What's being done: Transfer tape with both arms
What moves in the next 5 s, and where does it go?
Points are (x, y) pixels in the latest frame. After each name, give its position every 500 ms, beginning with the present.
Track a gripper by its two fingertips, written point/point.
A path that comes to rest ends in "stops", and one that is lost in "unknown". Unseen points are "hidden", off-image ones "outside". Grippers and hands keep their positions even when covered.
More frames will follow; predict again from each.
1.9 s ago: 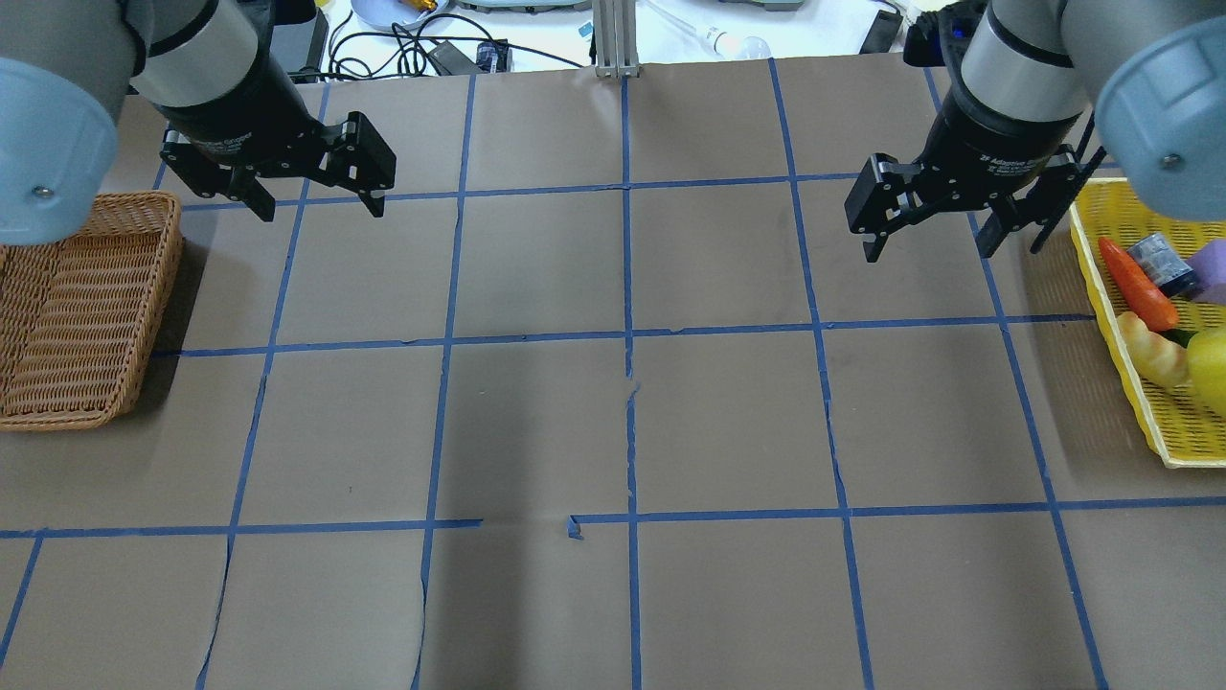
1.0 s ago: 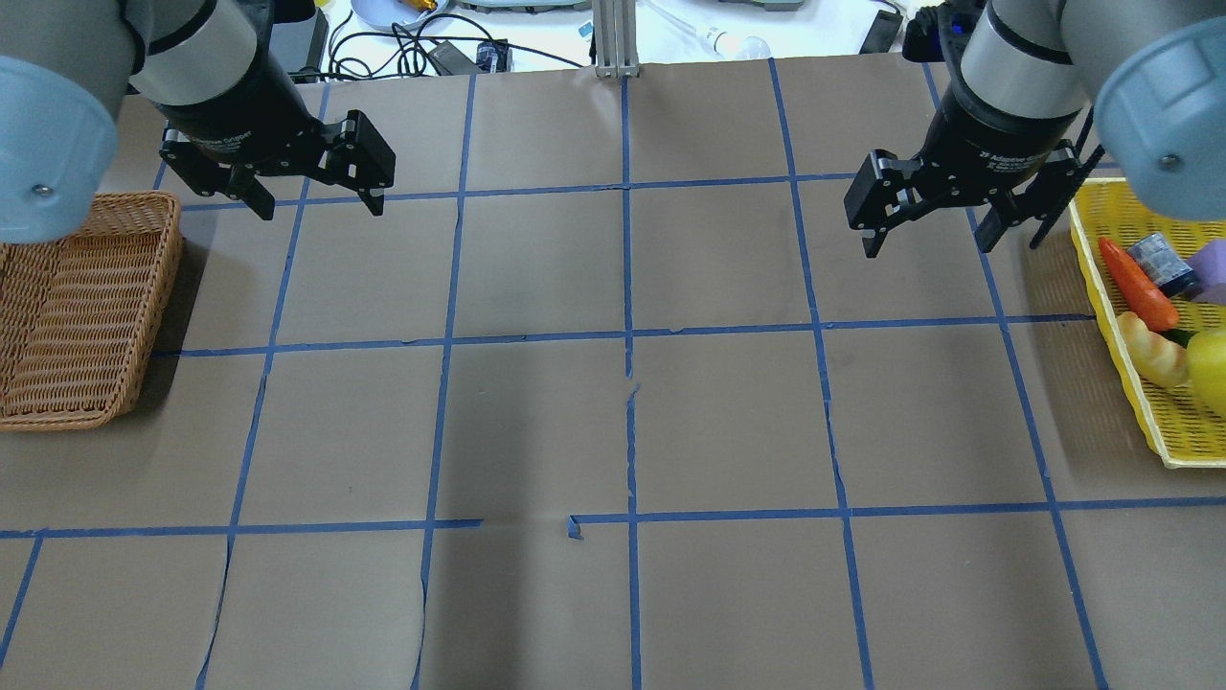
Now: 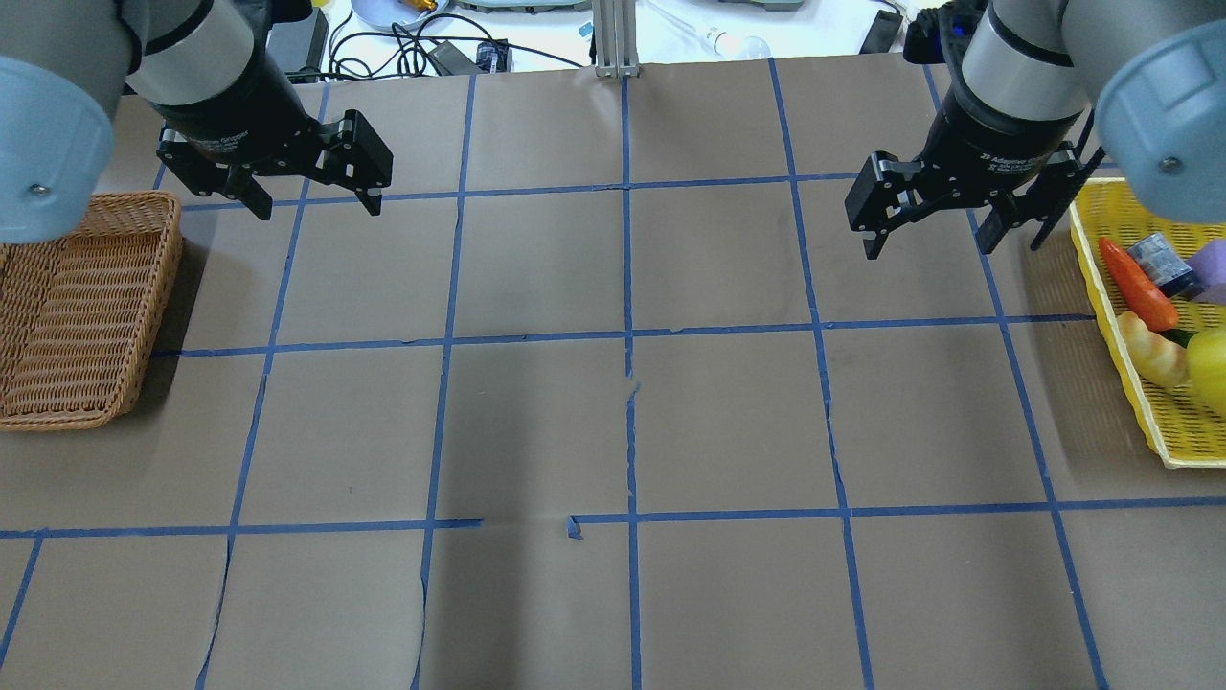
robot's right gripper: (873, 251)/(977, 246) (872, 254)/(976, 250) (874, 252)/(979, 248) (878, 255)/(983, 250) (931, 245)/(1035, 242) (1112, 262)/(1206, 262) (1207, 313)/outside (1222, 366)/outside (1221, 387)/outside outside outside

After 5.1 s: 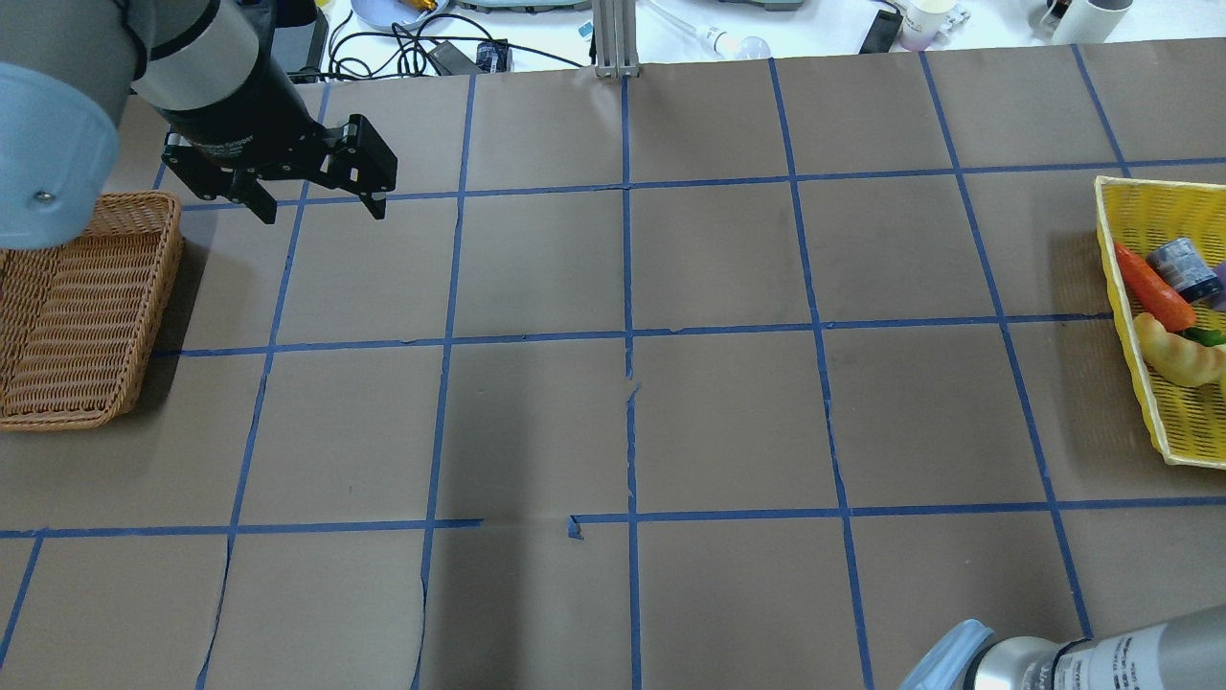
yellow tape roll: hidden (1218, 289) (1005, 256) (751, 277) (646, 305) (623, 317) stops
robot's left gripper: (277, 216)/(377, 210) (276, 214)/(376, 208) (274, 212)/(374, 206) (270, 211)/(371, 204) (268, 211)/(369, 204) (268, 211)/(369, 205) (268, 211)/(368, 204) (284, 204)/(382, 196) (413, 240)/(499, 232) (522, 278)/(594, 269) (565, 317)/(628, 311)
robot's right gripper: outside outside (941, 237)/(962, 240) (693, 256)/(707, 266) (607, 273)/(617, 285) (594, 282)/(603, 295) (597, 249)/(623, 286) (663, 185)/(714, 242) (815, 199)/(900, 234) (866, 226)/(970, 245) (846, 239)/(953, 251)

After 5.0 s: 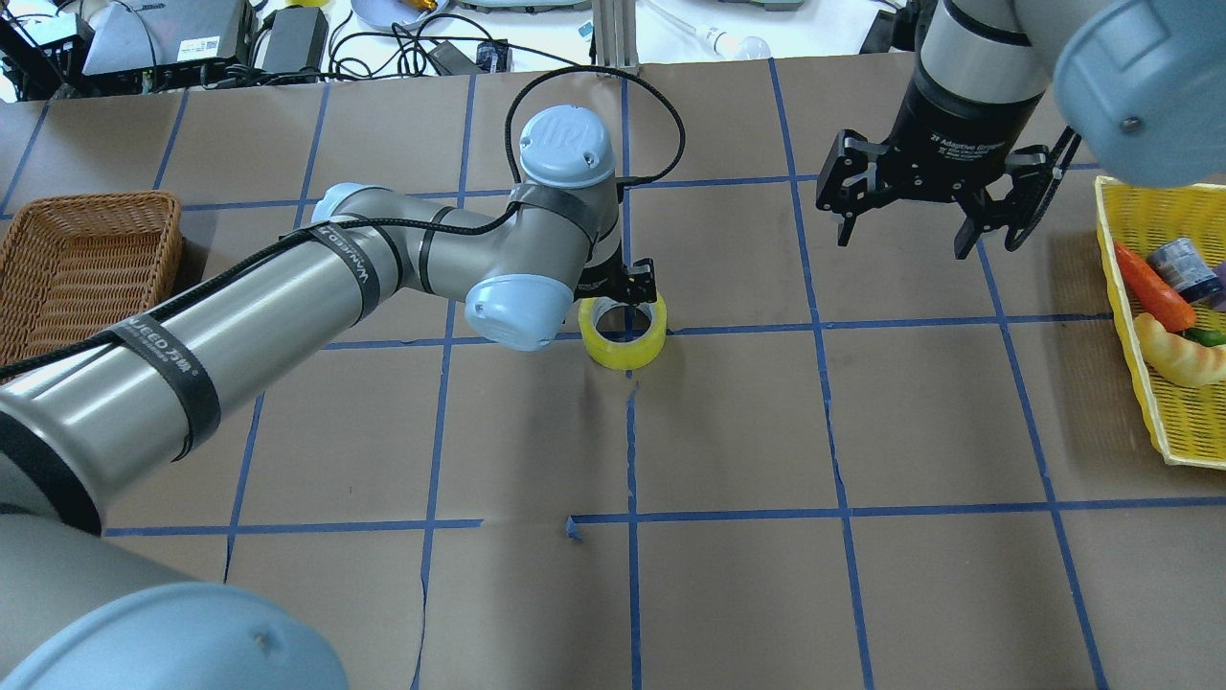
yellow tape roll: (623, 322) (630, 324) (613, 301) (502, 239) (240, 228) (42, 270) (57, 277) (88, 301) stops
robot's left gripper: (564, 316)/(628, 310) (575, 326)/(622, 323) (579, 313)/(595, 311) (463, 248)/(479, 246) (182, 236)/(198, 235) outside/(8, 265) (16, 270)/(29, 273) (24, 277)/(46, 281) outside/(51, 225) (146, 139)/(234, 137) (251, 185)/(353, 177)
robot's right gripper: (847, 239)/(954, 251) (845, 237)/(953, 247) (851, 218)/(958, 222) (859, 217)/(966, 217) (874, 223)/(982, 217) (874, 226)/(983, 220) stops

